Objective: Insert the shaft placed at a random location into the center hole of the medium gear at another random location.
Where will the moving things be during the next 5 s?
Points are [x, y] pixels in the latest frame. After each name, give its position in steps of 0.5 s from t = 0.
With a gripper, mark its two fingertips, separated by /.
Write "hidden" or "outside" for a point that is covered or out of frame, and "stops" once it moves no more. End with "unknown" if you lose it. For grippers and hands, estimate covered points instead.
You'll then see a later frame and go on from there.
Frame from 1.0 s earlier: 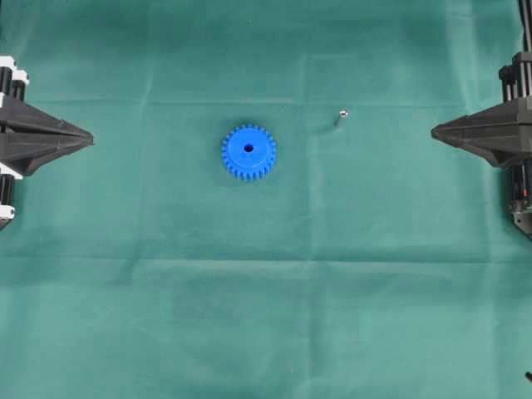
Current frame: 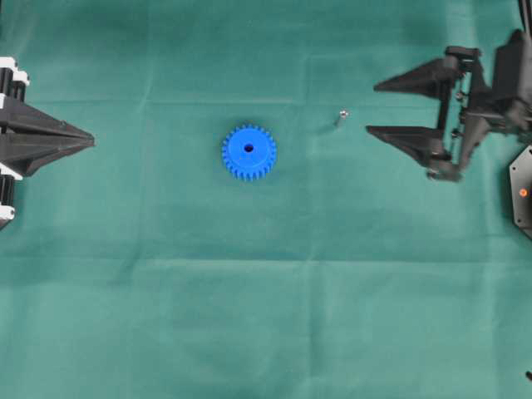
small metal shaft: [342, 118] [342, 118] [342, 118] [341, 118] [342, 114] [337, 107] [294, 118] [265, 127] [258, 132] [250, 137] [246, 140]
robot's right gripper: [362, 132]/[371, 83] [335, 125]/[348, 81] [333, 130]/[347, 90] [335, 113]/[337, 107] [335, 111]/[337, 105] [340, 101]/[342, 94] [298, 112]/[300, 105] [245, 122]/[247, 115] [242, 131]/[244, 124] [238, 132]/[240, 125] [233, 139]/[235, 132]

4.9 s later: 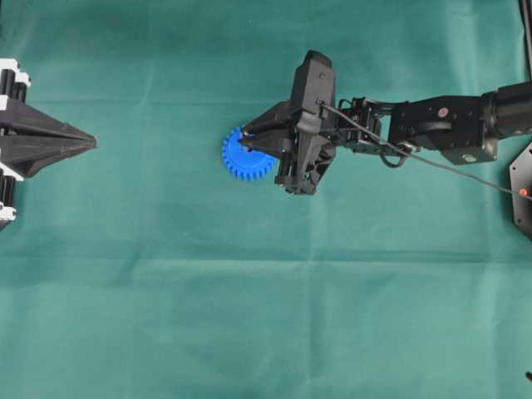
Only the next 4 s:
robot's right gripper: [234, 137]/[236, 129] [234, 136]/[235, 129] [235, 131]/[236, 124] [238, 138]/[239, 131] [237, 143]/[238, 136] [237, 144]/[238, 137] [237, 151]/[241, 134] [232, 166]/[241, 123] [236, 149]/[245, 101]

